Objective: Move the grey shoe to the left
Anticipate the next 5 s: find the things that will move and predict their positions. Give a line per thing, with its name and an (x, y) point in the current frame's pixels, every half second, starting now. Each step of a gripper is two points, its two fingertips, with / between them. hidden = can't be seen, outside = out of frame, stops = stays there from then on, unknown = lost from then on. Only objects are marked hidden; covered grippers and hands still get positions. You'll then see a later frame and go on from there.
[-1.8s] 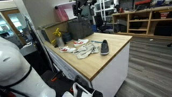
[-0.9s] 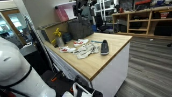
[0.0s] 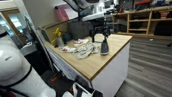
grey shoe: (105, 48) (105, 48) (105, 48) (105, 48) (105, 48) (105, 48) (105, 48) (105, 48) (104, 48) (102, 43) (94, 38)
gripper: (105, 42)/(94, 42) (107, 37)/(97, 38) (106, 36)/(97, 37) (105, 44)/(96, 43) (103, 43)/(96, 42) (104, 40)/(97, 41) (104, 44)/(97, 44) (104, 45)/(101, 45) (103, 44)/(103, 44) (101, 41)/(101, 41) (93, 36)/(93, 36)

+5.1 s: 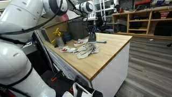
grey shoe: (92, 37) (89, 42) (86, 46) stops
gripper: (91, 36)/(90, 36) (84, 37)/(84, 37) (98, 36)/(93, 36) (109, 40)/(101, 40) (98, 38)/(90, 38) (91, 39)/(84, 39) (88, 40)/(81, 40) (89, 41)/(82, 41) (86, 40)/(80, 40) (84, 41)/(78, 41) (87, 42)/(81, 42)

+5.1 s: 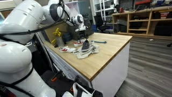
grey shoe: (86, 46) (86, 46) (85, 46) (85, 45) (79, 41) (71, 40) (70, 41) (69, 40) (70, 42) stops
gripper: (87, 42)/(81, 43) (86, 43)/(81, 44) (85, 44)/(83, 44) (84, 43)/(83, 43) (77, 40)/(77, 40) (70, 39)/(70, 39) (69, 39)/(69, 39) (68, 37)/(68, 37) (69, 35)/(67, 35) (72, 35)/(67, 35) (76, 38)/(71, 38)

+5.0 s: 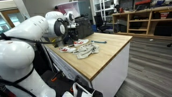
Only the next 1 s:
gripper: (76, 38)/(71, 38) (80, 39)/(74, 39) (77, 41)/(71, 41)

